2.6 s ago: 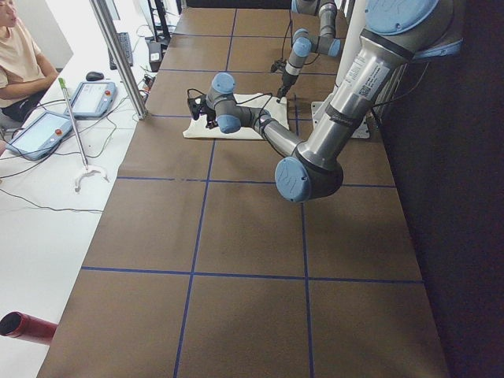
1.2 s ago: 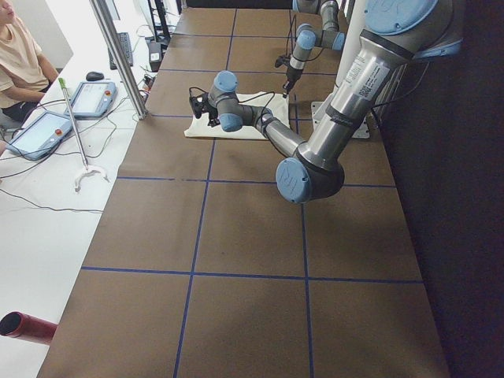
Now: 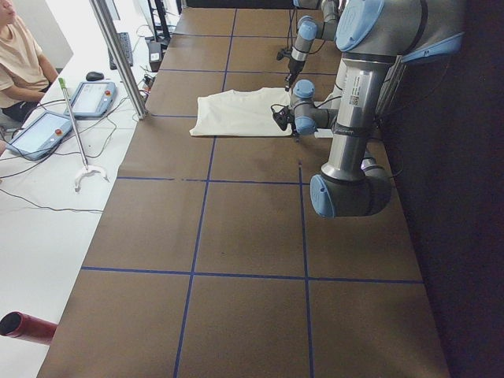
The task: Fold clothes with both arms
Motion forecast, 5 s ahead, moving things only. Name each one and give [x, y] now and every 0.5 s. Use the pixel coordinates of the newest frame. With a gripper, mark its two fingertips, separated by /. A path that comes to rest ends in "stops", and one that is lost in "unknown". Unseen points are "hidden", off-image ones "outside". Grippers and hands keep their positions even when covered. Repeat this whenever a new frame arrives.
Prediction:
robot's left gripper: [293, 135]/[286, 126] [295, 136]/[290, 130] [295, 136]/[293, 132] [295, 132]/[294, 131] [299, 130]/[298, 130] [301, 119]/[301, 119] [280, 105]/[280, 105] [239, 112]/[239, 111] [224, 119]/[223, 118] [213, 122]/[213, 121] [214, 126]/[212, 119]
robot's right gripper: [287, 91]/[287, 91] [287, 91]/[287, 91] [287, 91]/[287, 91] [287, 91]/[287, 90] [289, 88]/[289, 88] [295, 85]/[295, 85] [282, 78]/[282, 78] [249, 79]/[250, 79] [236, 85]/[236, 84] [230, 91]/[230, 90] [229, 92]/[229, 91]

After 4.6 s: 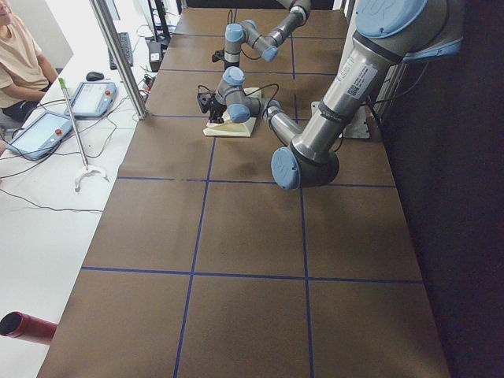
robot's left gripper: [211, 122]/[210, 119] [217, 128]/[216, 122] [232, 130]/[232, 130] [240, 127]/[240, 127] [254, 124]/[254, 124] [270, 122]/[270, 122] [258, 113]/[258, 113] [250, 110]/[250, 110] [253, 122]/[253, 122] [260, 128]/[260, 128] [263, 131]/[263, 131]

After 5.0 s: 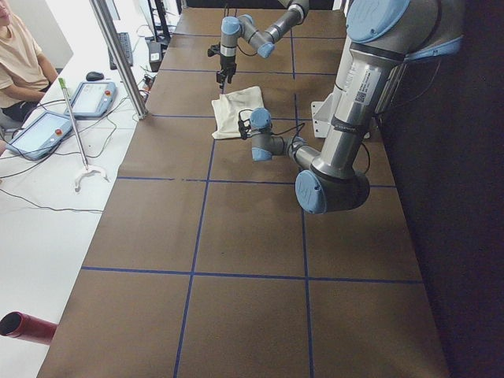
robot's left gripper: [263, 131]/[263, 131] [263, 139]/[263, 139] [254, 167]/[254, 167] [233, 208]/[233, 208] [212, 245]/[212, 244] [218, 272]/[219, 245] [241, 283]/[240, 252] [243, 261]/[241, 231] [237, 259]/[239, 231] [237, 269]/[245, 242] [243, 275]/[249, 246]
robot's right gripper: [221, 88]/[229, 82] [222, 74]/[231, 69] [228, 52]/[234, 46] [237, 22]/[238, 16] [244, 9]/[245, 3] stops

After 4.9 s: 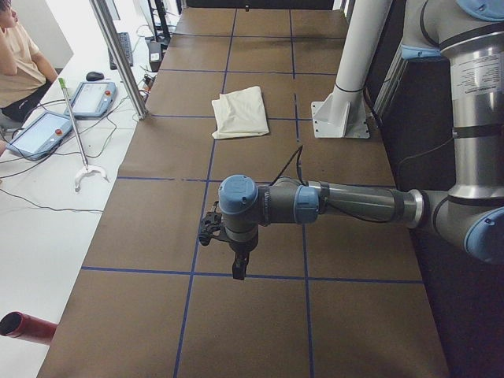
robot's left gripper: [243, 275]/[249, 247] [244, 274]/[247, 245] [243, 273]/[246, 244] [243, 274]/[246, 246] [242, 274]/[245, 245] [241, 273]/[244, 244] [231, 268]/[235, 240] [217, 269]/[223, 241] [219, 270]/[224, 242] [227, 277]/[231, 248] [229, 278]/[232, 249]

